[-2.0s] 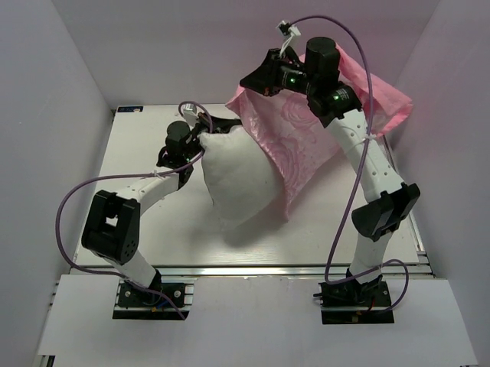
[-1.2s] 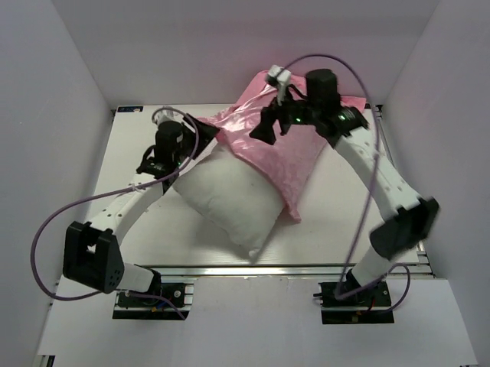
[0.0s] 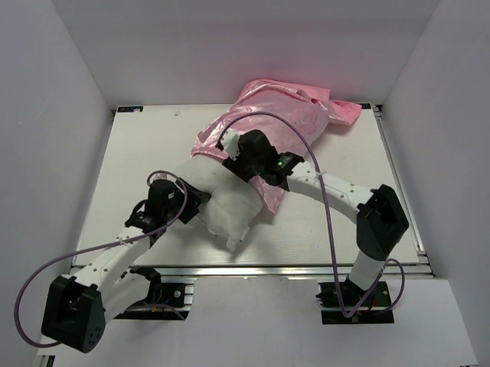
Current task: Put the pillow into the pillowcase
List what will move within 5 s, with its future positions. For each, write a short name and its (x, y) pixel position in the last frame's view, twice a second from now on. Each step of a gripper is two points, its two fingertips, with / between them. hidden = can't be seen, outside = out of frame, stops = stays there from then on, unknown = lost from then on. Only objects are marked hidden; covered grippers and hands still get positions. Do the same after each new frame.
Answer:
white pillow: (240, 180) (247, 172) (250, 167) (251, 166) (250, 165) (249, 165) (248, 161) (246, 153) (244, 136) (269, 139) (268, 163)
pink satin pillowcase: (274, 130) (280, 130) (302, 146) (306, 153) (300, 152) (294, 152) (292, 149) (291, 141) (289, 121) (300, 96) (280, 110)
robot's left gripper: (200, 208)/(209, 196) (211, 194)/(212, 192) (218, 166)/(219, 164) (223, 165)/(224, 164) (216, 161)/(223, 155) (201, 153)/(218, 157) (230, 180)/(245, 197) (233, 171)/(233, 171) (228, 124)/(228, 124) (242, 113)/(242, 113) (236, 166)/(236, 166)
robot's right gripper: (239, 168)/(247, 155) (220, 176)/(220, 176) (226, 163)/(226, 163) (217, 155)/(217, 155) (214, 168)/(223, 151) (280, 154)/(289, 128) (293, 153)/(305, 131) (296, 157)/(307, 136) (300, 150)/(315, 129) (290, 142)/(310, 129) (298, 120)/(318, 106)

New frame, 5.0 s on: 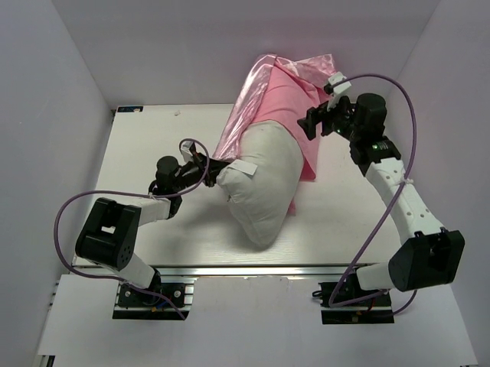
white pillow: (268, 164) (269, 164) (267, 163) (261, 160) (242, 151) (245, 151) (248, 151) (258, 149) (275, 147) (254, 158) (241, 160)
pink satin pillowcase: (279, 111) (276, 113) (276, 113) (283, 114) (298, 128) (301, 129) (310, 134) (320, 146) (280, 129) (263, 122) (257, 119)
robot's left gripper: (236, 166)/(236, 166) (237, 164)/(237, 164) (238, 161)/(238, 161) (220, 143)/(224, 134) (176, 156)/(193, 151) (175, 163)/(197, 160) (215, 149)/(215, 149) (240, 141)/(240, 141) (273, 140)/(273, 140) (231, 163)/(235, 163) (195, 163)/(218, 159)
robot's right gripper: (298, 120)/(318, 106) (269, 129)/(284, 112) (272, 113)/(283, 102) (278, 109)/(278, 109) (270, 109)/(270, 109) (272, 112)/(272, 112) (252, 119)/(252, 119) (232, 116)/(232, 116) (225, 103)/(225, 103) (235, 136)/(236, 135) (255, 124)/(266, 105)

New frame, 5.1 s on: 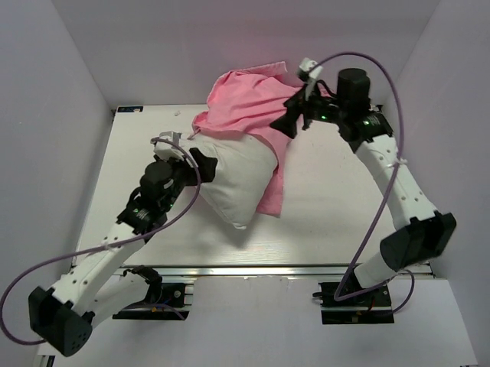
white pillow: (240, 161) (247, 170) (243, 172) (242, 171) (241, 167) (242, 159) (242, 157) (245, 150) (253, 141) (258, 149) (260, 155)
pink satin pillowcase: (256, 119) (257, 120) (256, 122) (256, 122) (256, 122) (255, 122) (254, 124) (259, 126) (274, 130) (284, 136) (295, 138)
robot's left gripper: (192, 160)/(216, 159) (213, 184)/(237, 193) (189, 174)/(216, 179) (243, 174)/(264, 190) (251, 173)/(251, 173) (247, 162)/(247, 162) (242, 156)/(242, 156) (248, 145)/(248, 145) (248, 119)/(248, 119) (262, 140)/(262, 140) (241, 151)/(262, 149)
robot's right gripper: (268, 124)/(281, 105) (286, 156)/(302, 140) (291, 156)/(307, 140) (292, 165)/(307, 153) (279, 165)/(293, 154) (278, 144)/(282, 142) (286, 152)/(288, 150) (269, 158)/(269, 158) (273, 137)/(273, 137) (296, 178)/(296, 178) (296, 194)/(301, 180)

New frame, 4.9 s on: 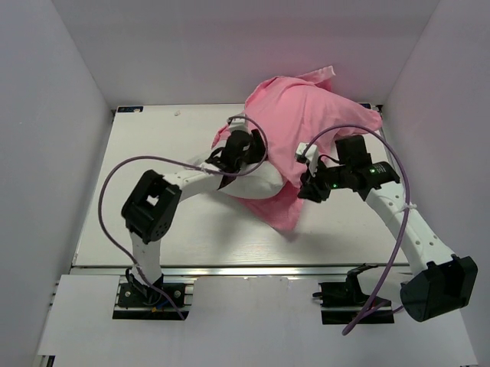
white pillow: (261, 152) (255, 163) (247, 170) (237, 167) (231, 160) (234, 156) (225, 139) (205, 111) (184, 83) (273, 76) (236, 79)
pink satin pillowcase: (296, 138) (295, 138) (297, 138) (285, 140) (283, 139) (288, 138) (269, 141) (233, 146) (197, 152) (284, 126) (229, 133)
robot's left gripper: (252, 150)/(267, 147) (209, 143)/(233, 141) (189, 208)/(208, 198) (190, 226)/(207, 212) (194, 224)/(207, 209) (188, 202)/(197, 187) (202, 201)/(211, 190) (204, 147)/(204, 147) outside (193, 50)/(193, 50) outside
robot's right gripper: (297, 195)/(300, 188) (282, 162)/(294, 141) (257, 152)/(273, 134) (254, 114)/(254, 114) (258, 79)/(258, 79) (265, 79)/(265, 79) (266, 78)/(266, 78) (281, 67)/(281, 67) (264, 77)/(264, 77) (346, 21)/(346, 21) (240, 94)/(240, 94)

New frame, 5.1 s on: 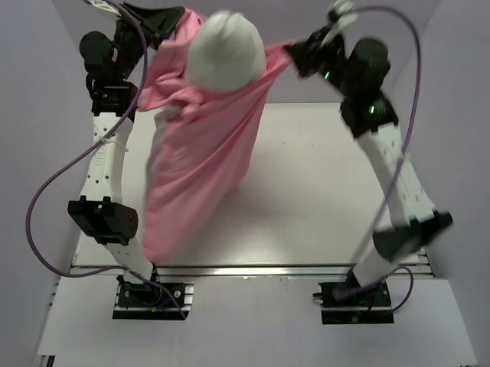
white pillow: (216, 80) (210, 92) (247, 75) (248, 79) (183, 92) (200, 71) (205, 65) (229, 80) (277, 66) (271, 52) (268, 72)
pink satin pillowcase: (203, 138) (257, 109) (258, 86) (262, 116) (239, 133) (237, 117) (254, 106) (267, 112) (272, 121) (260, 120) (260, 134)
robot's left gripper: (181, 6)/(181, 6) (196, 25)/(196, 25) (176, 15)/(176, 15) (179, 23)/(179, 23) (173, 17)/(173, 17) (165, 4)/(165, 4) (177, 10)/(177, 10) (165, 6)/(165, 6) (170, 13)/(170, 13) stops
robot's right gripper: (287, 45)/(287, 45) (291, 26)/(291, 26) (323, 31)/(323, 31) (196, 88)/(196, 88) (327, 20)/(327, 20) (196, 89)/(196, 89) (324, 23)/(324, 23) outside (168, 96)/(168, 96) (290, 46)/(290, 46) (247, 3)/(247, 3)

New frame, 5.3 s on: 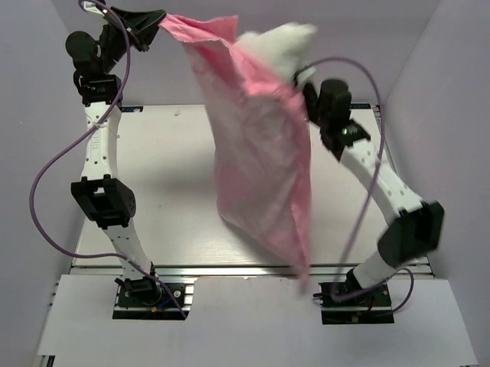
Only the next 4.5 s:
white pillow: (266, 84) (212, 73) (243, 84) (236, 105) (234, 113) (235, 112) (235, 106) (224, 80) (255, 52) (280, 63)
pink satin pillowcase: (260, 141) (226, 146) (259, 94) (259, 112) (254, 117) (250, 116) (250, 118) (235, 119) (260, 102) (302, 84)
robot's left gripper: (164, 11)/(164, 11) (169, 26)/(169, 26) (174, 48)/(174, 48) (185, 77)/(185, 77) (186, 78)/(186, 78) (190, 77)/(190, 77) (189, 72)/(189, 72) (181, 16)/(181, 16) (175, 0)/(175, 0) (210, 32)/(210, 32)
robot's right gripper: (275, 98)/(275, 98) (283, 31)/(283, 31) (292, 46)/(292, 46) (265, 94)/(278, 83) (267, 117)/(278, 107) (250, 153)/(264, 149) (258, 140)/(258, 140) (248, 86)/(248, 86) (326, 15)/(326, 15) outside

